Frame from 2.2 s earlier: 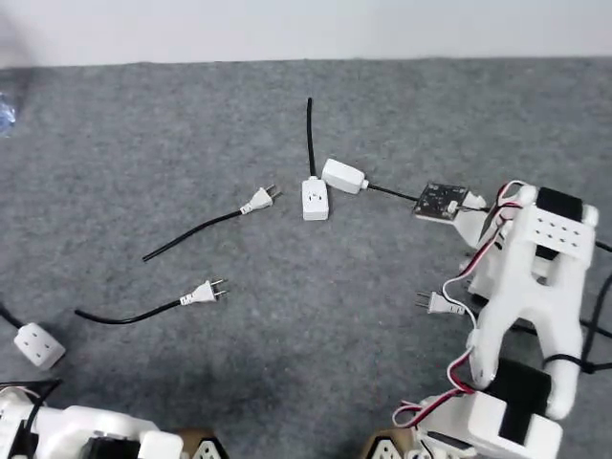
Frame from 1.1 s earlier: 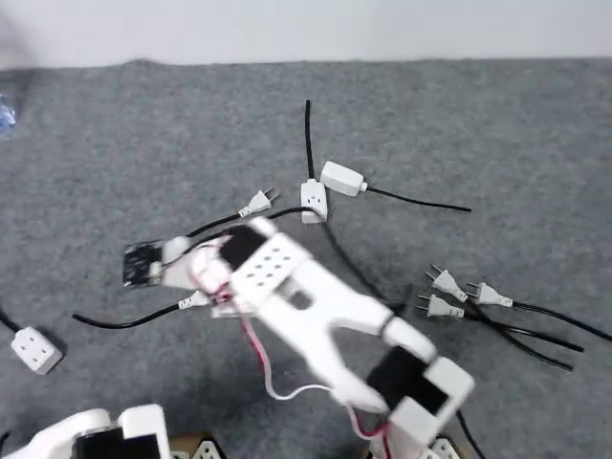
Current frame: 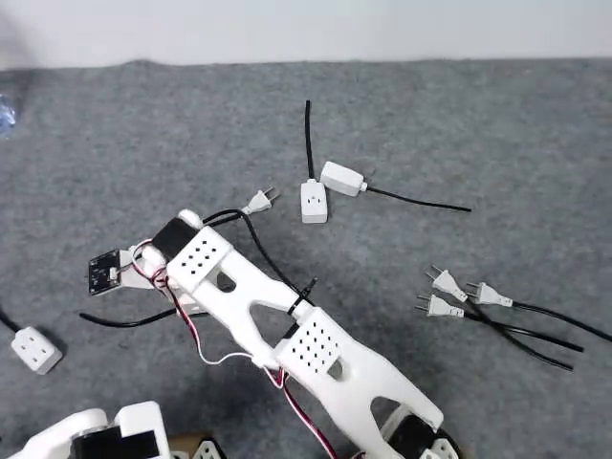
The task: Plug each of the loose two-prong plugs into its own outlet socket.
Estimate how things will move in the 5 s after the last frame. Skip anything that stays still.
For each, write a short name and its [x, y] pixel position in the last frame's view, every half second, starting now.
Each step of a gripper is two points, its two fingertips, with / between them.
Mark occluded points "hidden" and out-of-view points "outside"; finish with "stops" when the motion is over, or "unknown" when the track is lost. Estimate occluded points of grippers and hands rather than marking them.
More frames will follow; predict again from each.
white plug with black cord: [163, 307] [189, 260] [296, 266] [289, 279] [289, 279] [282, 283] [313, 277] [368, 272] [481, 288] [514, 310] [515, 311]
right gripper: [187, 293]/[192, 308] [222, 254]/[222, 269] [323, 206]/[310, 232] [426, 244]/[408, 270] [318, 284]/[315, 318] [307, 287]/[302, 307] [350, 280]/[344, 297] [415, 279]/[407, 293] [520, 305]/[508, 317] [524, 319]/[509, 333] [479, 310]/[460, 326]

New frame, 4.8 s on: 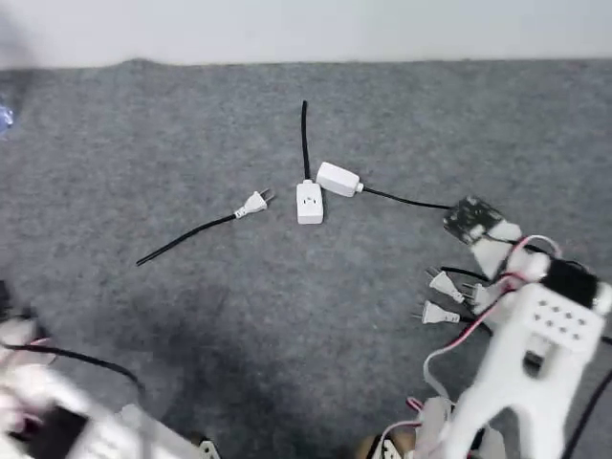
left gripper: [0, 282]/[31, 308] [61, 237]/[125, 249] [126, 196]/[207, 197] [203, 174]/[260, 185] [270, 176]/[324, 194] [325, 190]/[376, 222] [324, 185]/[380, 202] [323, 180]/[384, 182] [302, 187]/[356, 184] [295, 196]/[342, 189] [288, 199]/[332, 192]
right gripper: [501, 306]/[484, 322] [446, 317]/[425, 331] [402, 324]/[379, 336] [414, 322]/[391, 330] [459, 323]/[435, 325] [484, 331]/[460, 328] [482, 329]/[458, 326] [480, 327]/[456, 325] [479, 327]/[455, 325] [474, 325]/[450, 325] [474, 325]/[450, 325]

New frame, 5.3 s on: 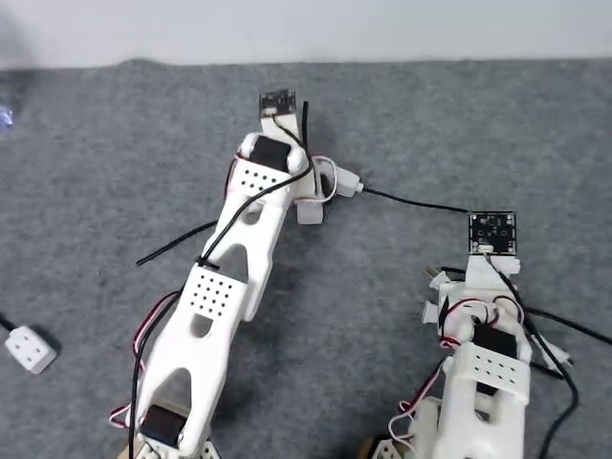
white outlet socket with black cord: [307, 174] [302, 177] [332, 167] [347, 105] [152, 122] hidden hidden [12, 279] stops
white outlet socket with black cord: [371, 190] [373, 191] [385, 193] [400, 196] stops
left gripper: [284, 201]/[325, 194] [290, 201]/[319, 199] [308, 194]/[334, 199] [304, 148]/[330, 160] [117, 184]/[150, 195] [37, 261]/[57, 266] [0, 326]/[9, 325] [2, 336]/[40, 331] [17, 365]/[110, 359] [46, 381]/[136, 376] [46, 381]/[136, 376]
right gripper: [474, 325]/[450, 325] [474, 325]/[450, 325] [473, 325]/[449, 325] [467, 325]/[443, 326] [467, 325]/[443, 326] [467, 325]/[443, 326] [465, 325]/[441, 326] [449, 306]/[425, 312] [411, 229]/[387, 246] [375, 182]/[356, 205] [371, 178]/[356, 200]

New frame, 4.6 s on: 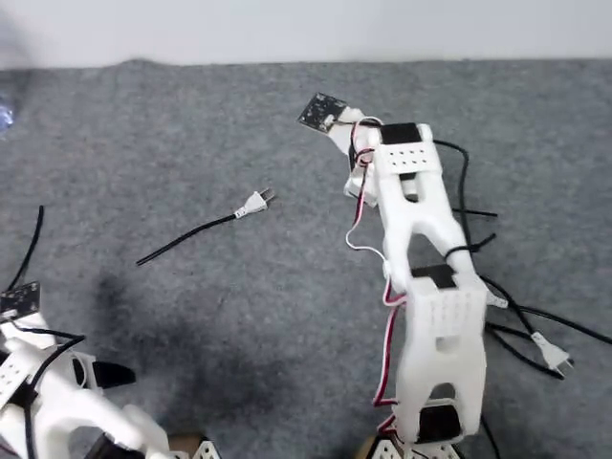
white outlet socket with black cord: [401, 196] [401, 201] [405, 189] hidden [341, 322] [323, 321] [323, 319] stops
left gripper: [46, 381]/[136, 376] [46, 381]/[136, 376] [46, 381]/[136, 376] [46, 381]/[136, 376] [47, 382]/[138, 377] [48, 382]/[139, 378] [48, 382]/[139, 378] [48, 382]/[139, 378] [48, 382]/[139, 378] [96, 318]/[170, 328] [143, 254]/[201, 278]
right gripper: [373, 177]/[355, 200] [371, 178]/[357, 200] [365, 158]/[350, 180] [321, 232]/[308, 256] [297, 308]/[292, 337] [283, 306]/[283, 335] [288, 295]/[285, 325] [293, 285]/[287, 316] [297, 274]/[290, 306] [340, 281]/[327, 305] [383, 288]/[364, 305]

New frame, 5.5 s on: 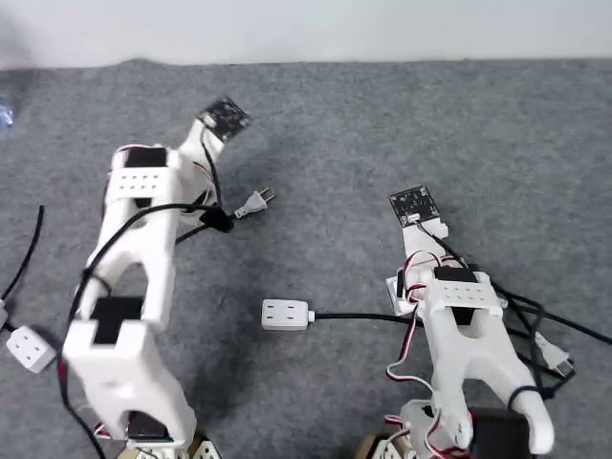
white plug with black cord: [212, 224] [209, 224] [205, 225] [202, 226] hidden hidden [284, 377] stops
left gripper: [191, 189]/[232, 229] [197, 195]/[225, 226] [204, 200]/[217, 224] [219, 215]/[221, 233] [273, 265]/[272, 283] [327, 316]/[323, 333] [330, 292]/[352, 346] [128, 241]/[203, 298] [102, 277]/[161, 297] [80, 308]/[125, 298] [76, 320]/[112, 310]
right gripper: [427, 295]/[402, 304] [427, 294]/[402, 303] [427, 292]/[402, 302] [429, 292]/[405, 301] [444, 294]/[419, 300] [458, 296]/[434, 299] [479, 306]/[455, 303] [432, 292]/[406, 296] [382, 312]/[376, 333] [339, 330]/[349, 362] [325, 342]/[334, 368]

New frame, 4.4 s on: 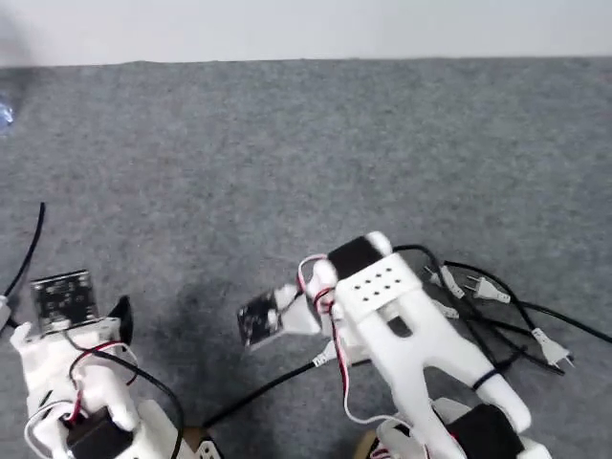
white plug with black cord: [284, 377] [284, 377] [284, 377] [279, 356] [267, 306] [327, 236] [390, 234] [387, 255] [387, 255] [380, 253] [372, 247]
left gripper: [81, 306]/[127, 296] [76, 318]/[114, 307] [72, 330]/[101, 319] [69, 337]/[94, 327] stops
right gripper: [341, 328]/[352, 361] [328, 339]/[337, 367] [314, 351]/[322, 372] [306, 343]/[311, 360] [306, 307]/[305, 322] [354, 262]/[341, 269] [400, 256]/[384, 257] [402, 273]/[387, 279] [402, 293]/[395, 313] [387, 298]/[380, 316] [366, 292]/[359, 309]

